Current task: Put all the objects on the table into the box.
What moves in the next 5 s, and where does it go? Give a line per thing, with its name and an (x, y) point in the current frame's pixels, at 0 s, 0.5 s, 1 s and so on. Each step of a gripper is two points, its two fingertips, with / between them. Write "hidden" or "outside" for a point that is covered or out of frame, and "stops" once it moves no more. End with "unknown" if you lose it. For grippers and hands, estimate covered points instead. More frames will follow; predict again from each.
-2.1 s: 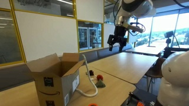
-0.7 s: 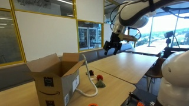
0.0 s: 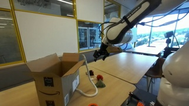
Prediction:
white rope: (90, 80) (90, 80) (90, 80) (90, 80) (90, 80) (89, 79) (89, 79) (89, 79) (90, 77) (90, 75) (90, 73)
gripper: (103, 60)/(95, 61) (97, 71)/(90, 73) (95, 76)/(89, 79) (97, 75)/(91, 78) (95, 75)/(89, 78) (92, 76)/(87, 79) (90, 78)/(87, 80) (89, 78)/(88, 79) (90, 76)/(89, 77) (91, 69)/(90, 70) (90, 65)/(90, 65)

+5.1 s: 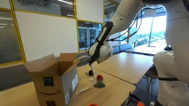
white rope: (90, 73) (85, 66) (81, 60) (75, 50) (71, 50) (74, 56) (76, 62) (78, 64) stops
gripper: (90, 65)/(89, 65) (87, 61)/(86, 61) (80, 50)/(79, 50) (73, 40)/(71, 40) (68, 41)/(66, 41) (66, 51)/(65, 51) (67, 57)/(66, 57) (69, 59)/(67, 59) (71, 61)/(65, 61) (73, 57)/(64, 58) (78, 44)/(69, 45)

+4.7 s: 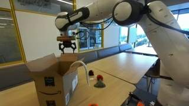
gripper: (74, 53)/(64, 54) (82, 42)/(73, 42) (95, 45)/(86, 47) (105, 56)/(97, 57) (107, 63)/(99, 63) (106, 70)/(99, 70) (105, 73)/(98, 73) (105, 75)/(99, 75) (104, 77)/(97, 77) (103, 79)/(96, 79) (100, 80)/(97, 80)

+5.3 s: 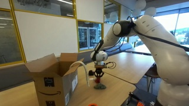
red plush radish with green leaves: (99, 83) (99, 85) (97, 85) (95, 80) (92, 74) (88, 68) (85, 62) (81, 59) (77, 61) (73, 62) (70, 64)
gripper: (99, 80)/(98, 80) (99, 82)/(97, 82) (95, 80)/(94, 80) (91, 74)/(89, 74) (90, 69)/(88, 69) (85, 62)/(83, 62) (81, 56)/(79, 56) (78, 51)/(76, 51) (73, 55)/(72, 55) (70, 61)/(68, 62) (67, 64)/(65, 64)

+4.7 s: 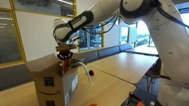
gripper: (68, 63)/(66, 63) (68, 65)/(65, 65) (73, 63)/(65, 64) (75, 56)/(65, 57) (85, 47)/(76, 48) (97, 49)/(89, 50) (101, 54)/(94, 55) (101, 59)/(95, 61) (99, 64)/(94, 65) (97, 66)/(94, 68) (97, 69)/(95, 71)

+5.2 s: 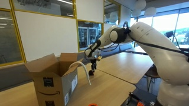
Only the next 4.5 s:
small dark plush toy: (91, 73) (91, 73) (91, 73) (91, 73) (91, 73) (91, 73) (90, 72) (86, 68) (82, 63) (79, 56)
gripper: (96, 69)/(94, 72) (93, 69)/(92, 72) (93, 69)/(93, 72) (93, 70)/(93, 73) (93, 71)/(93, 73) (93, 73)/(93, 74) (92, 72)/(92, 73) (89, 68)/(88, 70) (84, 63)/(84, 64) (81, 55)/(80, 57)

